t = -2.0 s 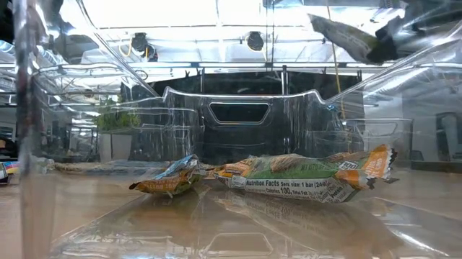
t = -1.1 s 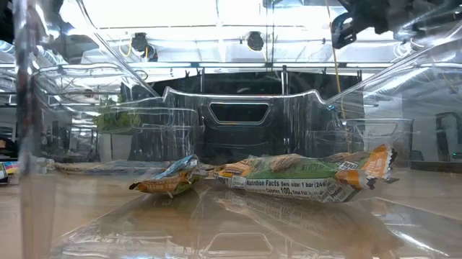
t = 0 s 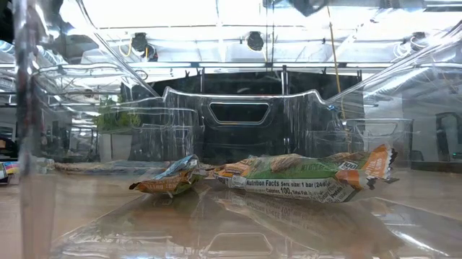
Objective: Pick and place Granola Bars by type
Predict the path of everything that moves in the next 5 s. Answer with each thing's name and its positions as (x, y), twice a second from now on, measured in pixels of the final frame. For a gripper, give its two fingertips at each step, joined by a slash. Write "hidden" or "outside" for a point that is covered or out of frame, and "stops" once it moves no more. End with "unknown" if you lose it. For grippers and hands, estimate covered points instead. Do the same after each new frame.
blue granola bar: hidden (258, 37) (258, 37) (254, 40) (275, 100) (297, 158) stops
robot's right gripper: (279, 13)/(278, 14) (283, 72)/(282, 72) (283, 71)/(282, 72) (278, 69)/(276, 71) (274, 53)/(264, 64) (289, 56)/(279, 67) (330, 97)/(330, 100) (348, 147)/(350, 154) (339, 152)/(344, 165) (333, 149)/(337, 162) (333, 167)/(337, 178)

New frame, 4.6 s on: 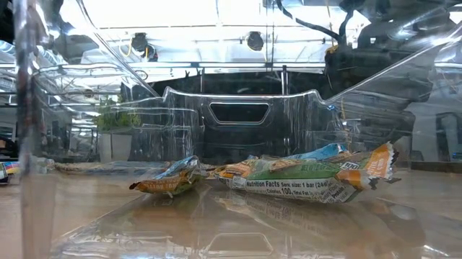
green and orange granola bar: hidden hidden hidden hidden hidden hidden (339, 117) (314, 64) (302, 17) hidden hidden
robot's right gripper: (333, 149)/(337, 162) (331, 165)/(335, 176) (333, 168)/(336, 176) (337, 172)/(338, 173) (337, 172)/(337, 173) (338, 165)/(338, 165) (342, 124)/(342, 124) (315, 86)/(315, 86) (305, 45)/(305, 45) outside outside

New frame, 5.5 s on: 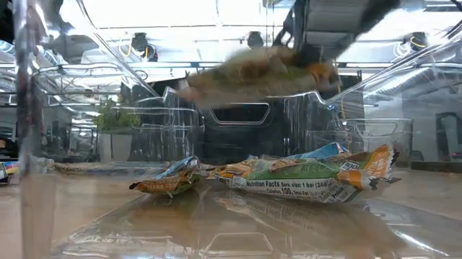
green and orange granola bar: (258, 77) (265, 108) (272, 134) (274, 143) stops
robot's left gripper: (98, 45)/(96, 43) (98, 45)/(96, 43) (98, 45)/(96, 43) (98, 45)/(96, 43) (98, 45)/(96, 43) (98, 45)/(96, 43) (98, 45)/(96, 43) (98, 45)/(96, 43) (98, 45)/(96, 43) (100, 3)/(98, 3) outside
robot's right gripper: (270, 95)/(270, 96) (269, 100)/(268, 101) (268, 60)/(256, 75) (310, 33)/(305, 40) (319, 58)/(316, 62) (323, 62)/(321, 65) (334, 65)/(332, 68) (336, 79)/(335, 81) stops

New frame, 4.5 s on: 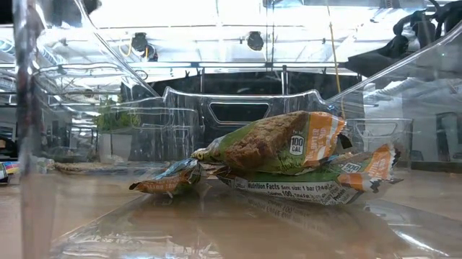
robot's left gripper: (100, 3)/(98, 3) outside (114, 30)/(112, 26) (122, 84)/(122, 79) (84, 67)/(82, 62) (16, 100)/(16, 97) (5, 145)/(4, 144) (20, 144)/(20, 144) outside outside outside

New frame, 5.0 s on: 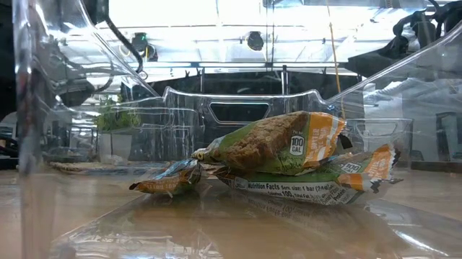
slim multicoloured granola bar: hidden hidden hidden hidden (135, 43) (163, 43) (172, 30) (182, 70) (185, 111) (186, 135) (186, 136)
robot's left gripper: outside outside outside (26, 145)/(26, 145) (147, 37)/(147, 37) (170, 32)/(170, 32) (170, 22)/(170, 22) (186, 81)/(186, 81) (191, 120)/(191, 120) stops

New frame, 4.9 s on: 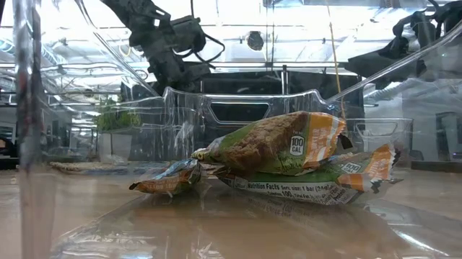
slim multicoloured granola bar: (186, 135) (186, 137) (185, 157) (185, 161) stops
robot's left gripper: (190, 121)/(191, 120) (189, 121)/(192, 120) (186, 121)/(189, 121) (135, 86)/(137, 85) outside outside outside outside outside outside (17, 109)/(19, 108)

